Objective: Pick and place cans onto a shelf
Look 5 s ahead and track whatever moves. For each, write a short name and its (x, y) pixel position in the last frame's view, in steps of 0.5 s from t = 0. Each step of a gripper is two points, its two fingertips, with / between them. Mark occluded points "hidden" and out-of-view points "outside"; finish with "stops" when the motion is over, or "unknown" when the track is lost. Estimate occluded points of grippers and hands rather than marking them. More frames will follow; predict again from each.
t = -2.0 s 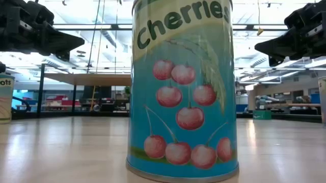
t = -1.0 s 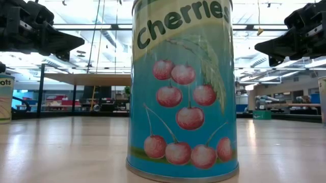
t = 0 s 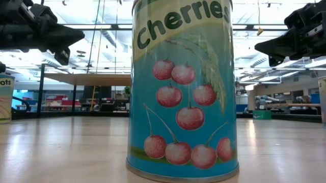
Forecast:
carrots can: (4, 99) (4, 99) (4, 99) (4, 99) (4, 99) (4, 99) (4, 99) (4, 99) (6, 100) (9, 96) (14, 86)
robot's left gripper: (85, 37)/(83, 35) (49, 12)/(49, 12) outside outside outside outside (8, 72)/(15, 74) outside outside/(1, 80) outside outside

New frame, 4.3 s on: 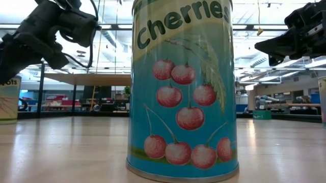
carrots can: (7, 100) (12, 90) (43, 71) (112, 39) (121, 41) (110, 52) (95, 52) (82, 57) (81, 58) (78, 59) (78, 60)
robot's left gripper: outside outside (58, 44)/(53, 31) (119, 29)/(118, 22) (118, 37)/(115, 37) (108, 47)/(104, 48) (86, 44)/(80, 46) (78, 52)/(72, 52) stops
robot's right gripper: (255, 47)/(254, 47) (255, 47)/(254, 47) (255, 47)/(254, 47) (254, 46)/(254, 46) (253, 28)/(252, 28) (254, 16)/(254, 16) (245, 21)/(245, 21) (239, 25)/(239, 26) (238, 23)/(238, 27) stops

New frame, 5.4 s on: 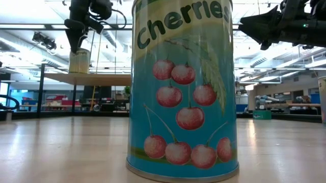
robot's left gripper: (77, 53)/(74, 53) (84, 40)/(85, 41) (84, 44)/(97, 44) (80, 55)/(90, 56) (79, 56)/(90, 57) (88, 65)/(99, 66) (82, 65)/(93, 67) (84, 65)/(95, 67) (95, 60)/(104, 60) (131, 0)/outside outside
robot's right gripper: (239, 22)/(237, 28) (239, 22)/(237, 28) (239, 23)/(237, 29) (237, 25)/(236, 31) (237, 26)/(235, 32) (236, 29)/(235, 35) (236, 29)/(235, 35) (236, 29)/(235, 35) (233, 41)/(232, 46) (220, 25)/(218, 30) (234, 2)/(224, 13)

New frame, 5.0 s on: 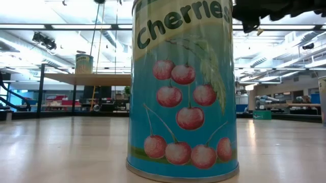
peaches can: (323, 101) (323, 101) (323, 101) (323, 101) (323, 101) (323, 101) (323, 101) (323, 101) (312, 98) (270, 83) hidden
robot's left gripper: outside outside outside (153, 25)/(159, 12) outside (159, 6)/outside (158, 7)/outside (145, 5)/outside (119, 33)/(119, 20) (93, 67)/(95, 65) (85, 70)/(86, 75)
robot's right gripper: (234, 2)/(224, 13) outside/(243, 6) (248, 5)/(238, 14) (291, 26)/(273, 36) outside/(310, 61) outside/(325, 82) outside outside outside (250, 74)/(240, 76) (197, 90)/(194, 90)

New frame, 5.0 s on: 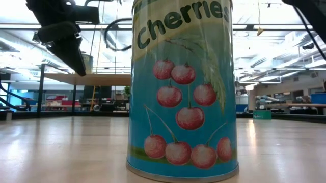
robot's left gripper: (85, 70)/(86, 75) (81, 66)/(79, 72) (82, 59)/(81, 62) (90, 49)/(93, 51) (140, 22)/(144, 11) (163, 51)/(170, 44) (171, 71)/(176, 61) (180, 79)/(187, 72) (180, 87)/(187, 82) (176, 91)/(183, 86) (170, 70)/(174, 63)
robot's right gripper: (197, 90)/(194, 90) (189, 96)/(186, 98) (182, 88)/(179, 93) (185, 67)/(180, 77) (220, 62)/(210, 67) (199, 94)/(193, 93) (218, 87)/(211, 88) (222, 79)/(215, 82) (224, 81)/(217, 84) (224, 81)/(217, 84) (226, 72)/(220, 76)

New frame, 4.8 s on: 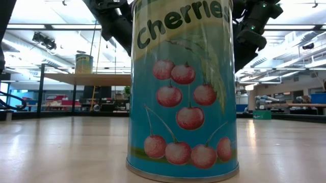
peaches can: hidden (138, 35) (105, 44) (83, 52) (79, 58) (78, 59) (78, 59) (78, 59) (78, 59) (77, 59) (75, 60)
robot's left gripper: (176, 90)/(182, 86) (140, 27)/(140, 15) (95, 36)/(99, 33) (80, 47)/(91, 46) (78, 50)/(91, 49) (80, 44)/(93, 44) (102, 39)/(114, 32) (92, 56)/(106, 59) (68, 53)/(83, 59) (93, 43)/(110, 47) (80, 47)/(95, 54)
robot's right gripper: (226, 78)/(219, 81) (222, 70)/(216, 74) (213, 64)/(209, 69) (213, 64)/(209, 69) (213, 64)/(209, 69) (213, 64)/(209, 69) (213, 64)/(209, 70) (214, 65)/(210, 70) stops

